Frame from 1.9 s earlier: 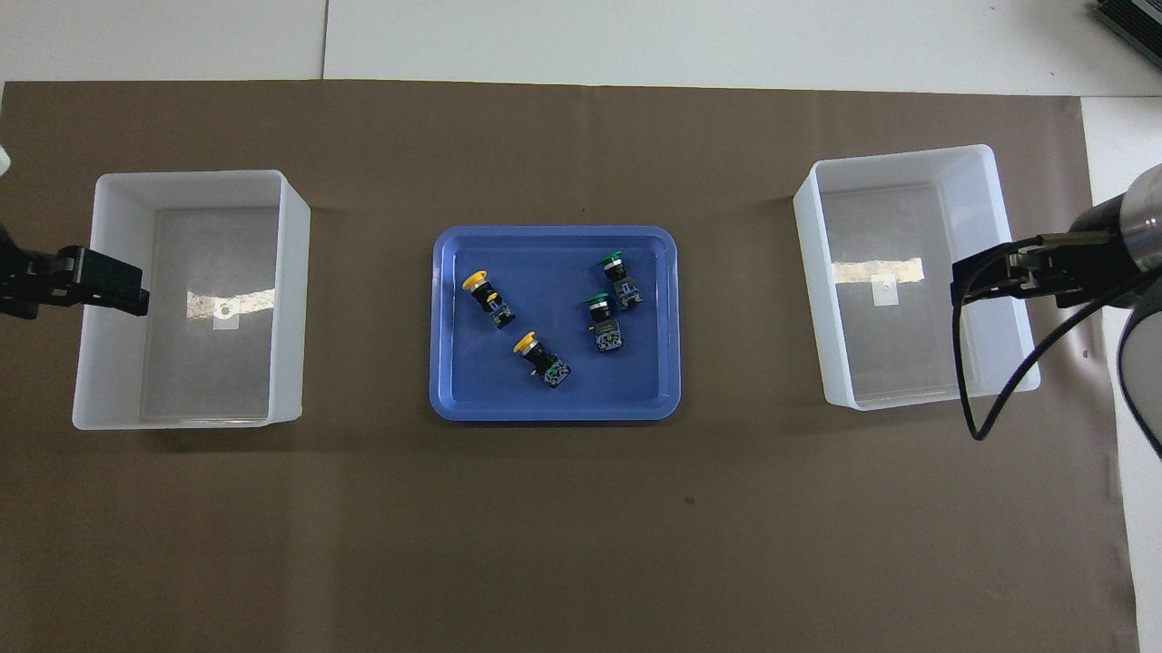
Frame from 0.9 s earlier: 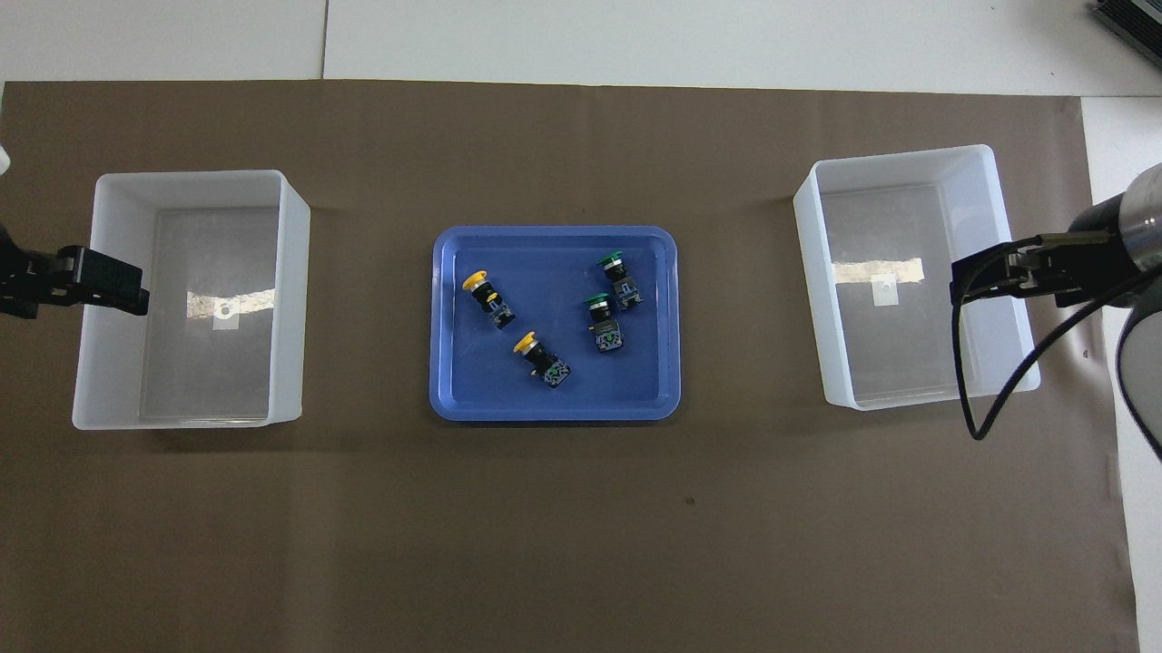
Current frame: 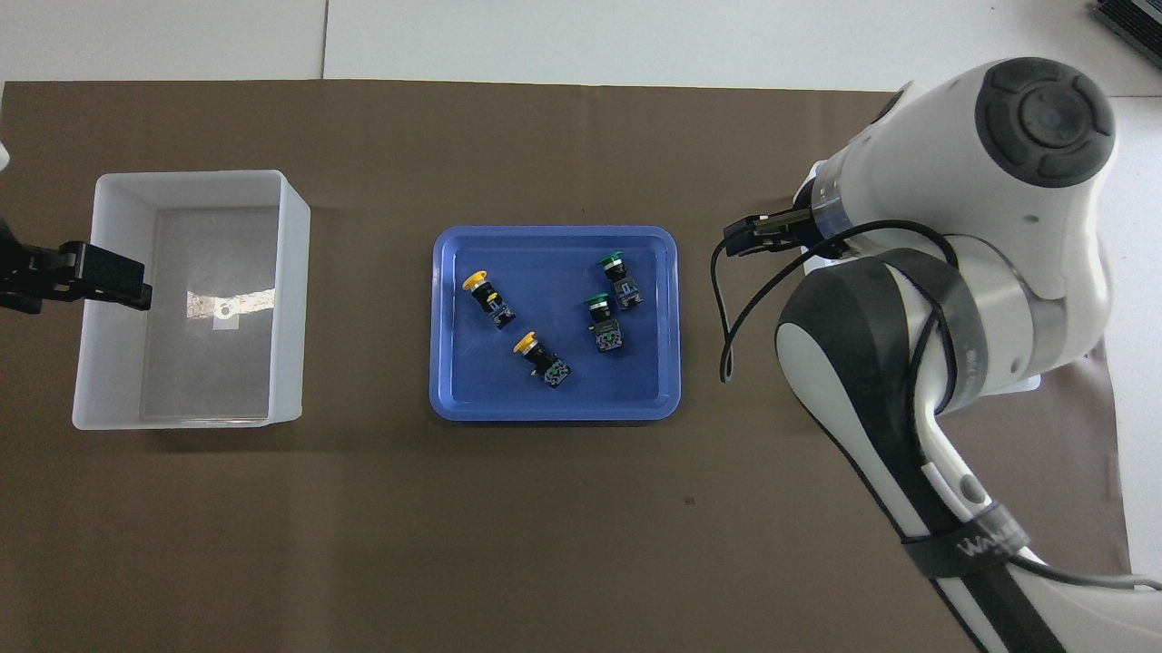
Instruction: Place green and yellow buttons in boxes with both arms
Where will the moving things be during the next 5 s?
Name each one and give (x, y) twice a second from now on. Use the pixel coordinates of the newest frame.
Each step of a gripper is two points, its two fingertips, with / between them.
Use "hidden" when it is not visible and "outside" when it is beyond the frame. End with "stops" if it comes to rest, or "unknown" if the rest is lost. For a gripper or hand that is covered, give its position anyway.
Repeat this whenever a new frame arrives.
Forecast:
green button: (621, 279) (621, 279) (621, 279) (621, 279) (622, 278) (647, 253) (755, 214) (877, 203) (923, 222) (909, 224) (906, 230)
robot's left gripper: (139, 297)/(35, 301) (144, 300)/(40, 304) (145, 301)/(41, 305) (145, 301)/(42, 305) (145, 301)/(42, 305) (146, 301)/(42, 308) (254, 276)/(160, 304) (414, 271)/(348, 317) (487, 273)/(437, 320) (509, 280)/(463, 325) (515, 288)/(469, 331)
robot's right gripper: (824, 232)/(744, 245) (734, 224)/(665, 241) (661, 251)/(600, 269) (652, 264)/(604, 278) (643, 278)/(614, 287) (638, 268)/(616, 273) (782, 211)/(757, 211) (889, 209)/(864, 210) (931, 233)/(908, 233) (915, 230)/(893, 231) (926, 224)/(883, 225)

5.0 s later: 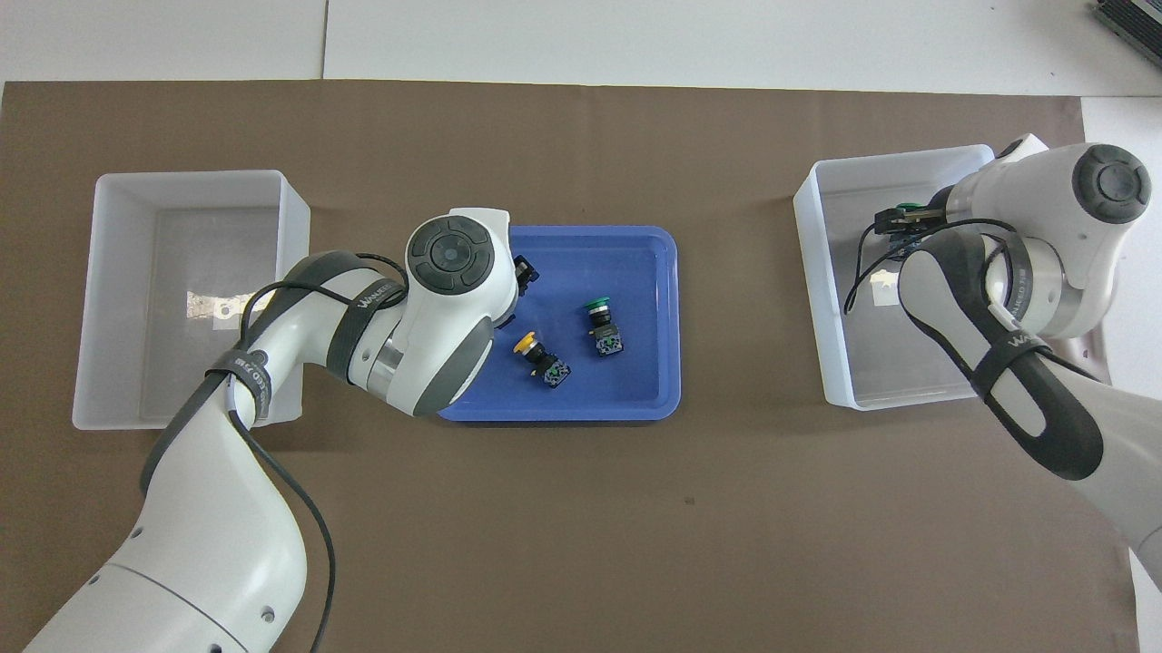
yellow button: (487, 298) hidden hidden hidden (346, 265) (199, 272) (205, 303) (214, 329) (231, 334) (231, 334) hidden
green button: (605, 326) (605, 326) (605, 326) (605, 326) (605, 326) (605, 326) (605, 326) (617, 315) (708, 247) (836, 210) (876, 210)
robot's left gripper: (515, 288)/(469, 331) (513, 291)/(471, 329) (503, 300)/(479, 321) (490, 298)/(473, 313) (363, 261)/(340, 277) (202, 272)/(176, 283) (212, 321)/(189, 331) (228, 327)/(195, 340) (229, 282)/(158, 309) (374, 264)/(311, 307) (534, 283)/(488, 335)
robot's right gripper: (925, 225)/(884, 226) (954, 209)/(887, 212) (875, 221)/(803, 224) (797, 238)/(725, 248) (713, 268)/(644, 285) (650, 292)/(588, 313) (639, 320)/(582, 340) (621, 323)/(596, 331) (728, 251)/(698, 254) (857, 221)/(827, 218) (885, 223)/(856, 219)

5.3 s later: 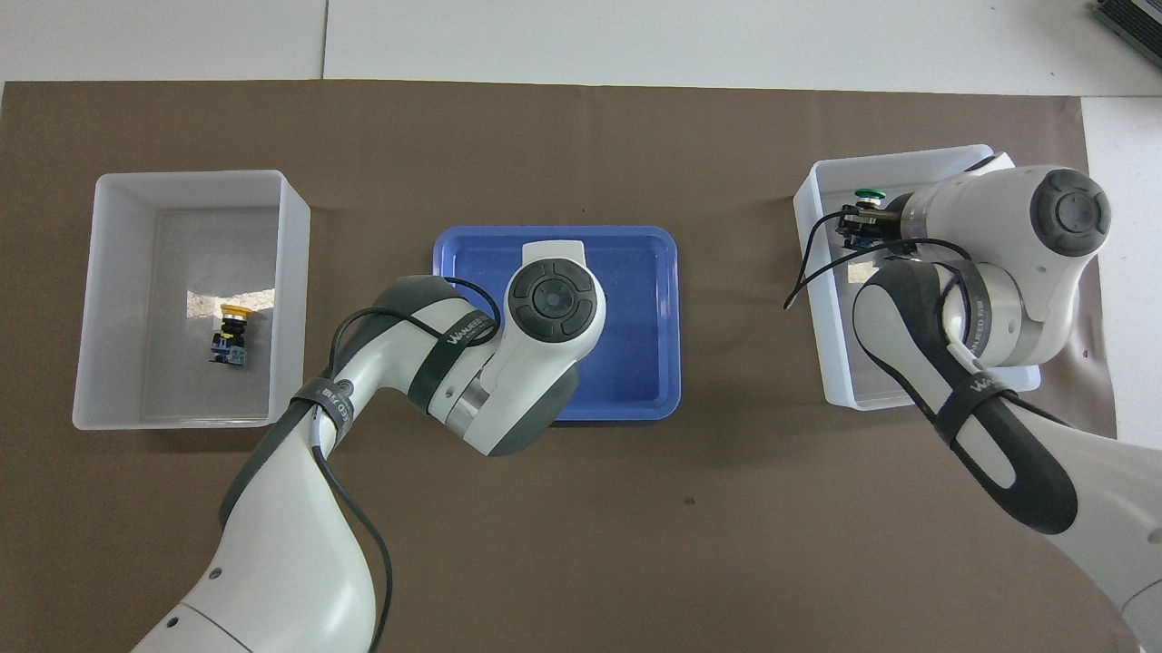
yellow button: hidden hidden hidden hidden (247, 243) (216, 257) (192, 274) (195, 282) stops
robot's left gripper: (582, 314)/(539, 363) (575, 329)/(533, 376) (571, 348)/(542, 380) (546, 316)/(527, 338) (349, 244)/(324, 267) (211, 258)/(182, 273) (219, 286)/(190, 295) (217, 292)/(184, 299) (207, 266)/(135, 277) (198, 284)/(114, 287) (154, 308)/(58, 315)
robot's right gripper: (871, 231)/(844, 226) (879, 239)/(853, 234) (878, 237)/(852, 232) (911, 221)/(854, 210) (961, 241)/(888, 229) (1009, 283)/(922, 278) (1050, 283)/(954, 289) (1020, 288)/(927, 300) stops

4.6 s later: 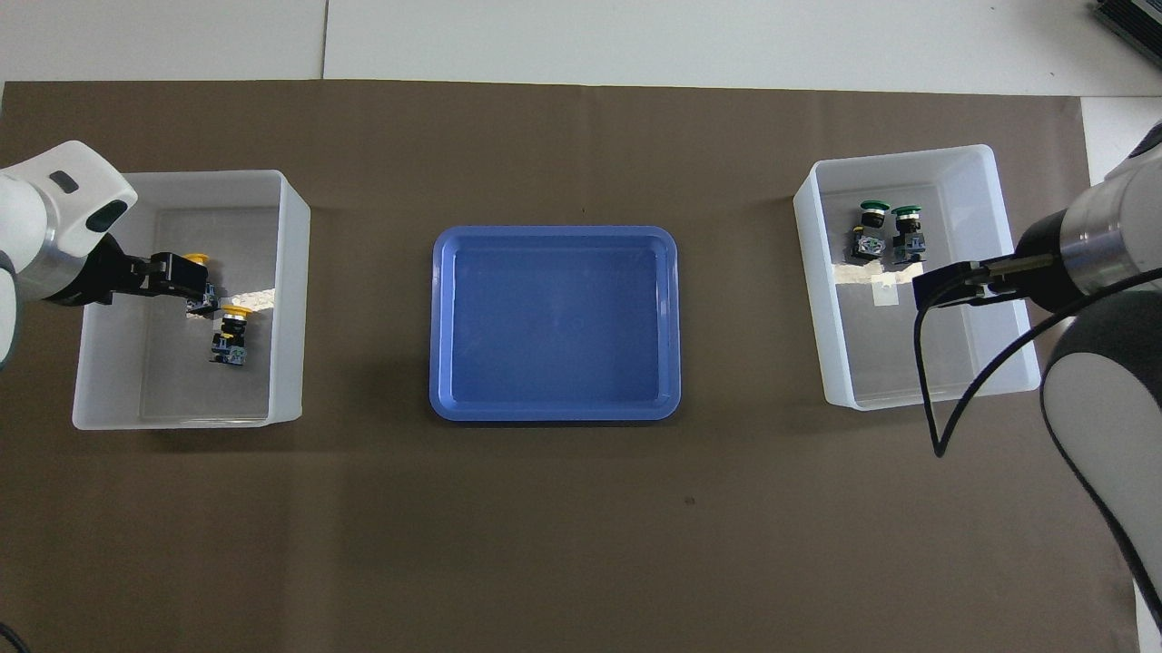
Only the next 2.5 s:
robot's left gripper: (194, 289)/(108, 293) (142, 312)/(43, 320) (139, 312)/(37, 319) (121, 317)/(16, 324) (112, 320)/(3, 326) (115, 320)/(6, 326)

